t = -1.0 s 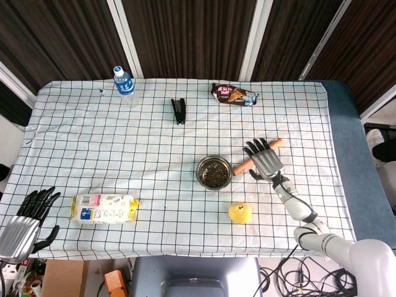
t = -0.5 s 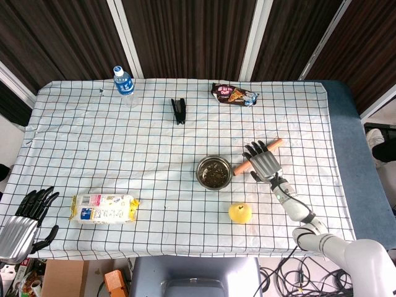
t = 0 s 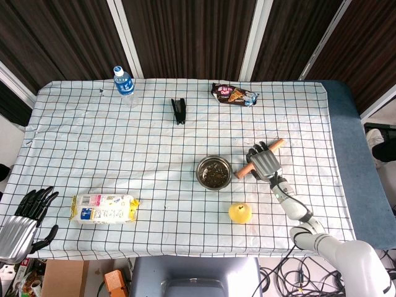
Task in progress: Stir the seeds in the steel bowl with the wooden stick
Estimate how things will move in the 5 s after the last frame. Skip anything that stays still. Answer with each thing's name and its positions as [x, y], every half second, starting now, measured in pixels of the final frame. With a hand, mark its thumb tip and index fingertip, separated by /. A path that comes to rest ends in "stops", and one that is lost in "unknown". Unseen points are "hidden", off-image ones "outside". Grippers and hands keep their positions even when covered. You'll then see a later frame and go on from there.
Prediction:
wooden stick: [260, 158] [260, 158] [264, 156] [271, 157] [278, 161] [277, 161] [275, 161] [273, 161] [273, 159] [234, 155] [209, 161]
right robot hand: [252, 171]/[247, 157] [251, 168]/[247, 157] [256, 159]/[255, 150] [272, 153]/[269, 146] [282, 153]/[278, 146] [279, 151]/[277, 138] [277, 146]/[274, 133] [273, 150]/[264, 147] [272, 154]/[265, 150] [225, 159]/[221, 152] [198, 167]/[194, 159]

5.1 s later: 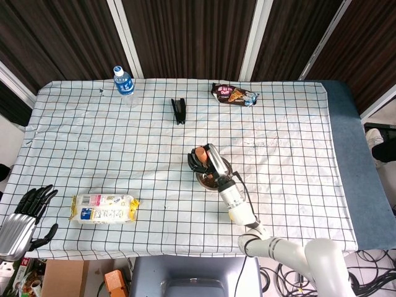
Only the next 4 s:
wooden stick: [205, 163] [208, 165] [211, 164] [213, 163] [220, 161] [253, 152] [281, 162] [285, 166] [280, 161]
right robot hand: [194, 169]/[190, 161] [198, 171]/[194, 163] [202, 169]/[198, 161] [204, 166]/[201, 158] [210, 165]/[207, 158] [235, 161]/[232, 155] [261, 172]/[260, 163] [266, 178]/[266, 156] [270, 184]/[272, 151]

